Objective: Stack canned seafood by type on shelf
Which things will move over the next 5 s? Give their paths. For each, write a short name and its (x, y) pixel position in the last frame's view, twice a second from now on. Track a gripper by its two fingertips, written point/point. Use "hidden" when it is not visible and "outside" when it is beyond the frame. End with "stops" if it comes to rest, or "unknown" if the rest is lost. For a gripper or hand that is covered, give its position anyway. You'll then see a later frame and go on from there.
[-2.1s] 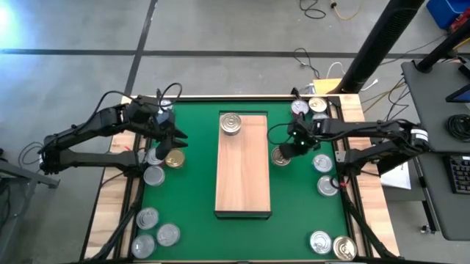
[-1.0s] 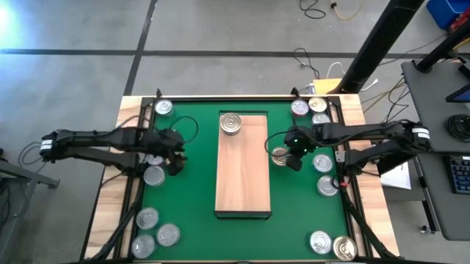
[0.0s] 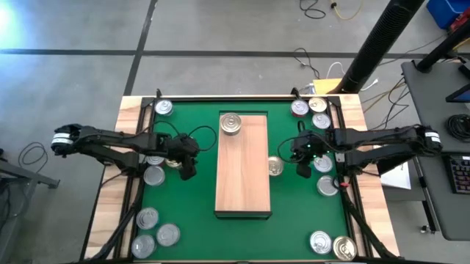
robot's left gripper: (197, 157)/(198, 162) (211, 158)/(211, 163) (212, 162)/(213, 167) (218, 161)/(219, 165) (218, 158)/(219, 162) (223, 157)/(224, 162) (238, 168)/(239, 174) (238, 169)/(239, 175) (237, 165)/(238, 172) (241, 165)/(242, 170) (241, 164)/(242, 170)
robot's right gripper: (290, 161)/(290, 159) (288, 167)/(290, 155) (281, 173)/(282, 160) (275, 171)/(276, 158) (275, 172)/(276, 158) (279, 173)/(279, 158) (275, 173)/(274, 158) (268, 173)/(268, 158) (255, 176)/(254, 162) stops

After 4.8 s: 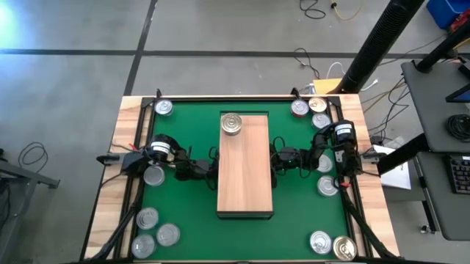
gold pull-tab seafood can: hidden hidden hidden hidden hidden hidden hidden (282, 163) (290, 158) (289, 147) (279, 141)
robot's left gripper: (240, 164)/(242, 169) (242, 165)/(243, 170) (244, 168)/(245, 174) (245, 168)/(245, 174) (244, 167)/(245, 173) (233, 167)/(234, 173) (215, 166)/(216, 170) (214, 166)/(215, 170) (215, 169)/(215, 173) (215, 169)/(215, 173) (212, 173)/(212, 177)
robot's right gripper: (253, 175)/(252, 161) (252, 176)/(251, 160) (253, 177)/(251, 161) (252, 175)/(251, 160) (251, 173)/(251, 158) (254, 174)/(255, 160) (269, 179)/(269, 165) (286, 174)/(288, 159) (290, 168)/(293, 153) (289, 155)/(294, 139) (279, 149)/(282, 132)

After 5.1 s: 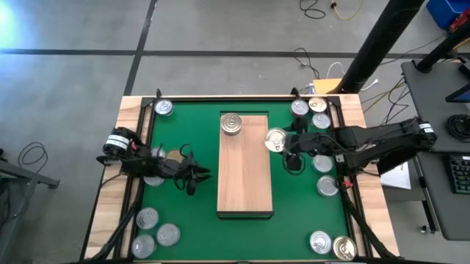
gold pull-tab seafood can: (276, 140) (245, 126) (228, 120) (230, 115) (232, 117) stops
robot's left gripper: (210, 172)/(211, 176) (208, 171)/(208, 175) (210, 168)/(210, 173) (209, 157)/(208, 163) (217, 134)/(217, 139) (224, 115)/(223, 122) (235, 114)/(235, 120) stops
robot's right gripper: (274, 149)/(277, 131) (245, 137)/(243, 119) (231, 130)/(228, 113) (232, 125)/(232, 109) (234, 127)/(234, 112) (234, 129)/(235, 114) (232, 129)/(232, 114) (231, 131)/(231, 115) (232, 131)/(232, 115) (236, 131)/(236, 115) (245, 126)/(245, 108)

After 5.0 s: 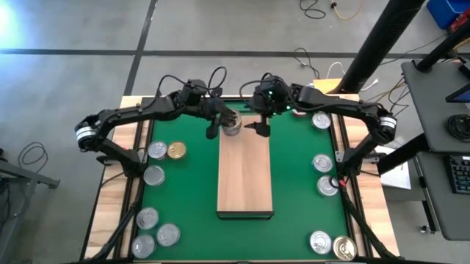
robot's left gripper: (236, 115)/(235, 120) (239, 131)/(237, 138) (228, 158)/(225, 164) (222, 161)/(216, 173) (192, 175)/(187, 183) (173, 172)/(168, 180) (179, 164)/(176, 174) (188, 156)/(184, 165) (194, 117)/(194, 127) (193, 107)/(197, 114) (190, 133)/(192, 140)
robot's right gripper: (245, 126)/(245, 108) (251, 136)/(250, 116) (262, 161)/(262, 140) (273, 164)/(279, 144) (311, 201)/(322, 186) (321, 246)/(335, 231) (310, 184)/(323, 174) (313, 138)/(321, 138) (317, 121)/(324, 122) (320, 120)/(324, 121) (307, 138)/(309, 138)

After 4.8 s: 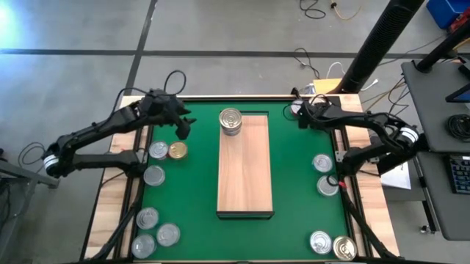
silver seafood can: hidden (292, 153) (283, 166) hidden hidden hidden hidden hidden hidden hidden hidden
robot's left gripper: (192, 114)/(196, 120) (189, 162)/(188, 170) (193, 172)/(192, 181) (198, 175)/(197, 184) (206, 173)/(206, 183) (216, 172)/(216, 182) (228, 166)/(229, 179) (237, 174)/(237, 185) (243, 177)/(242, 188) (242, 175)/(243, 186) (244, 174)/(244, 184)
robot's right gripper: (316, 126)/(319, 126) (291, 160)/(292, 160) (296, 164)/(297, 163) (276, 176)/(277, 175) (276, 174)/(279, 166) (267, 180)/(272, 167) (263, 182)/(267, 167) (259, 180)/(261, 163) (253, 185)/(253, 169) stops

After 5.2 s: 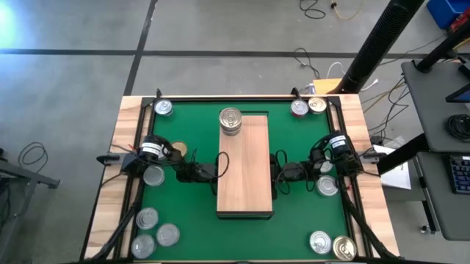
silver seafood can: hidden hidden (263, 180) (270, 173) (269, 166) (261, 160) (253, 154) (239, 158) (235, 163) (240, 166) (245, 167)
robot's left gripper: (244, 172)/(245, 183) (246, 172)/(247, 183) (234, 171)/(235, 181) (232, 172)/(233, 183) (222, 170)/(224, 180) (210, 160)/(212, 172) (209, 160)/(209, 172) (220, 156)/(219, 171) (234, 153)/(235, 167) stops
robot's right gripper: (252, 185)/(252, 168) (251, 185)/(251, 168) (261, 190)/(261, 175) (272, 179)/(276, 164) (279, 171)/(283, 155) (275, 151)/(280, 133) (257, 161)/(256, 143) (240, 170)/(238, 153) (235, 174)/(232, 156) (244, 179)/(241, 161) (250, 179)/(248, 161)

